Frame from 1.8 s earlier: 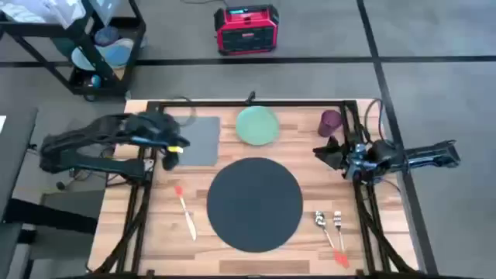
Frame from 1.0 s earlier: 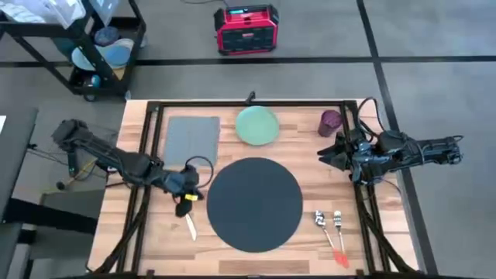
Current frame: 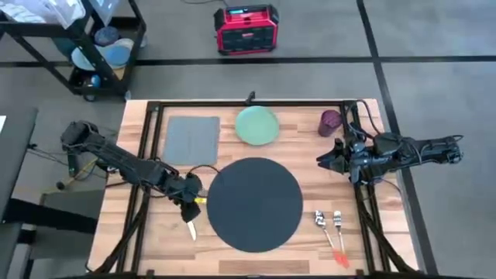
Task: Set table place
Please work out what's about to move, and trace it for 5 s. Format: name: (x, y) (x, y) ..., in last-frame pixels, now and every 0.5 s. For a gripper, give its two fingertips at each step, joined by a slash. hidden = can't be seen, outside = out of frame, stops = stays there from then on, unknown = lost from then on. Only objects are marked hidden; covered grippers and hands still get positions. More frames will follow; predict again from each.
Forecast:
knife with orange handle: (186, 213) (186, 213) (186, 213) (186, 213) (188, 213) (189, 213) (193, 212) (204, 207) (210, 205) stops
left gripper: (184, 220)/(191, 219) (184, 217)/(191, 216) (184, 214)/(192, 213) (184, 211)/(193, 209) (186, 211)/(193, 210) (187, 212)/(193, 211) (192, 210)/(196, 210) (208, 199)/(212, 201) (217, 194)/(221, 196) (215, 196)/(218, 199) (214, 199)/(217, 202)
right gripper: (316, 159)/(318, 164) (318, 165)/(320, 171) (320, 172)/(323, 178) (322, 178)/(325, 184) (322, 179)/(326, 185) (323, 180)/(327, 186) (324, 182)/(328, 187) (326, 184)/(330, 189) (330, 187)/(334, 193) (334, 193)/(341, 198) (338, 198)/(346, 202)

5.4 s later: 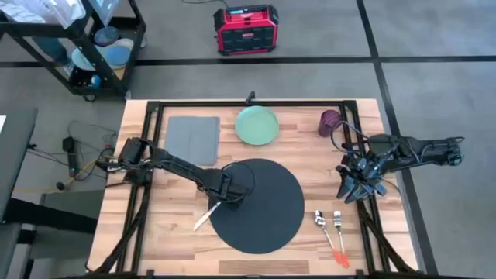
knife with orange handle: (214, 208) (220, 211) (240, 196) (246, 198) (245, 203) stops
left gripper: (219, 201)/(222, 204) (224, 201)/(228, 204) (242, 188)/(246, 190) (247, 191)/(251, 193) (246, 195)/(250, 196) (245, 194)/(249, 196) (245, 194)/(252, 195) (250, 187)/(259, 189) (266, 193)/(274, 196) (275, 214)/(281, 216) (265, 236)/(271, 238)

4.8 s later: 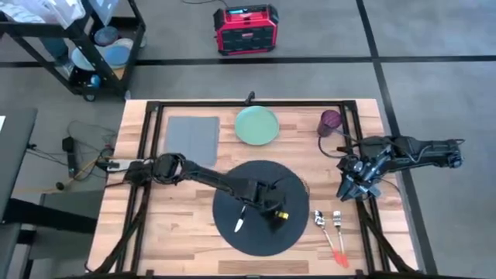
knife with orange handle: (245, 205) (245, 205) (242, 207) (231, 190) (230, 185) (230, 184) stops
round dark placemat: (261, 208) (261, 208) (255, 213) (247, 208) stops
left gripper: (270, 229)/(276, 231) (257, 246)/(263, 248) (241, 250)/(246, 251) (222, 249)/(226, 251) (216, 260)/(221, 261) (213, 275)/(219, 276) stops
right gripper: (336, 196)/(343, 201) (334, 194)/(340, 198) (335, 194)/(341, 198) (322, 183)/(327, 188) (290, 186)/(296, 191) (270, 184)/(277, 187) (284, 174)/(290, 176) (307, 178)/(314, 179) (292, 184)/(299, 185) (278, 190)/(285, 192) (280, 197)/(285, 198)

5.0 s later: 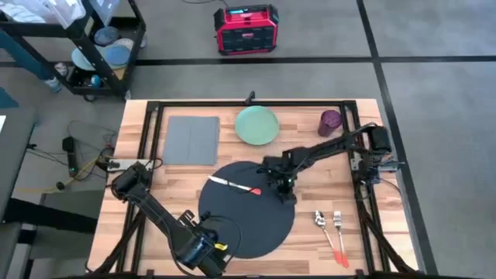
knife with orange handle: (234, 185) (234, 189) (235, 189) (240, 191) (242, 191) (243, 191) (243, 191) (244, 191) (245, 187) (249, 182) (250, 180)
round dark placemat: (246, 209) (236, 217) (237, 217) (239, 219) (241, 220) (241, 220) (242, 219) (241, 218) (237, 213) (237, 206) (237, 203)
left gripper: (212, 277)/(218, 277) (207, 277)/(212, 277) (212, 277)/(218, 277) (212, 277)/(218, 277) (212, 277)/(218, 277) (211, 276)/(217, 277) (211, 275)/(217, 275) (211, 270)/(216, 270) (213, 261)/(219, 261) (219, 248)/(225, 247) (220, 245)/(226, 243)
right gripper: (280, 197)/(285, 198) (269, 216)/(274, 219) (258, 188)/(264, 190) (267, 189)/(273, 190) (276, 182)/(281, 184) (283, 170)/(289, 173) (290, 159)/(297, 162) (295, 154)/(302, 158) (297, 154)/(304, 157) (286, 170)/(294, 170) (277, 184)/(283, 184)

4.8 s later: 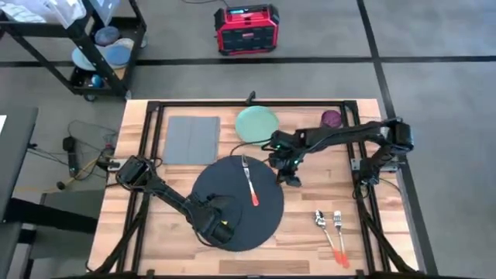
knife with orange handle: (250, 180) (250, 181) (253, 186) (259, 190) (261, 192) (261, 192) (261, 192) (261, 192) (261, 198) stops
round dark placemat: (237, 203) (237, 204) (239, 208) (243, 210) stops
right gripper: (277, 182)/(284, 181) (276, 188)/(282, 188) (279, 198)/(284, 198) (277, 194)/(284, 194) (269, 176)/(277, 177) (263, 171)/(272, 172) (260, 174)/(270, 174) (260, 174)/(265, 174) (260, 181)/(265, 181) (278, 183)/(284, 183) (295, 186)/(302, 186)

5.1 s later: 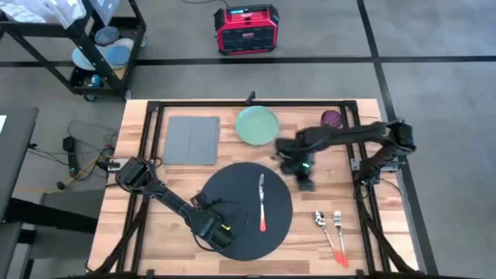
spoon with orange handle: (329, 237) (329, 237) (329, 237) (329, 237) (329, 237) (329, 237) (325, 238) (322, 240) (313, 232) (297, 221) (294, 213)
left gripper: (221, 248)/(226, 246) (222, 248)/(228, 246) (222, 248)/(228, 246) (223, 247)/(229, 245) (223, 247)/(230, 243) (216, 243)/(227, 234) (199, 257)/(212, 245) stops
right gripper: (298, 186)/(306, 187) (317, 216)/(330, 218) (318, 239)/(334, 240) (328, 239)/(338, 244) (327, 241)/(336, 243) (327, 239)/(334, 239) (324, 240)/(329, 239) (320, 241)/(325, 240) (312, 235)/(316, 233) (298, 224)/(302, 221) (295, 215)/(298, 212)

